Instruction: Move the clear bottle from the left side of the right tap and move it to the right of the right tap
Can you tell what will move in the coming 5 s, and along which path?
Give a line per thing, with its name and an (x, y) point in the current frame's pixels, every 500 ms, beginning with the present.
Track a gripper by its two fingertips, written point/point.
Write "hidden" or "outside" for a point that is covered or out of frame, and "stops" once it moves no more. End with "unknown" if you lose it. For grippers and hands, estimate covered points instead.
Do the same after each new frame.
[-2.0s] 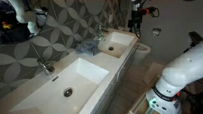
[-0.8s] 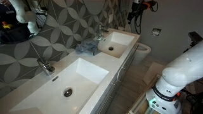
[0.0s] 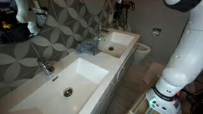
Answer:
gripper: (119, 19)/(115, 22) (114, 22)/(111, 25) (113, 22)/(110, 25) (111, 23)/(107, 26) (107, 23)/(103, 25) (104, 24)/(98, 25) (103, 25)/(97, 26) (103, 27)/(97, 28) (102, 28)/(99, 29) stops

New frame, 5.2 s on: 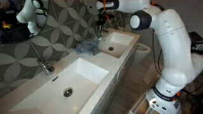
clear bottle: (100, 35) (100, 34) (101, 33) (101, 30) (102, 26) (105, 23) (108, 19) (111, 18) (109, 20) (108, 21) (108, 23)
gripper: (101, 28)/(99, 29) (102, 27)/(100, 28) (102, 25)/(100, 26) (102, 22)/(100, 22) (103, 18)/(101, 18) (106, 13)/(104, 14) (111, 9)/(108, 9) (113, 8)/(111, 8) (112, 12)/(109, 12) (110, 16)/(108, 16) (110, 16)/(108, 17)

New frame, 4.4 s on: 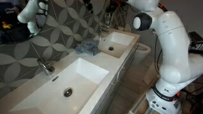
clear bottle: (108, 21) (108, 23) (108, 25) (108, 27) (107, 29) (107, 30) (106, 31) stops
gripper: (110, 15)/(108, 16) (110, 16)/(108, 17) (110, 18)/(108, 19) (110, 22)/(108, 23) (110, 22)/(108, 23) (109, 23)/(107, 24) (108, 24)/(106, 25) (108, 25)/(106, 25) (107, 25)/(105, 25) (107, 24)/(104, 25) (108, 21)/(103, 23)

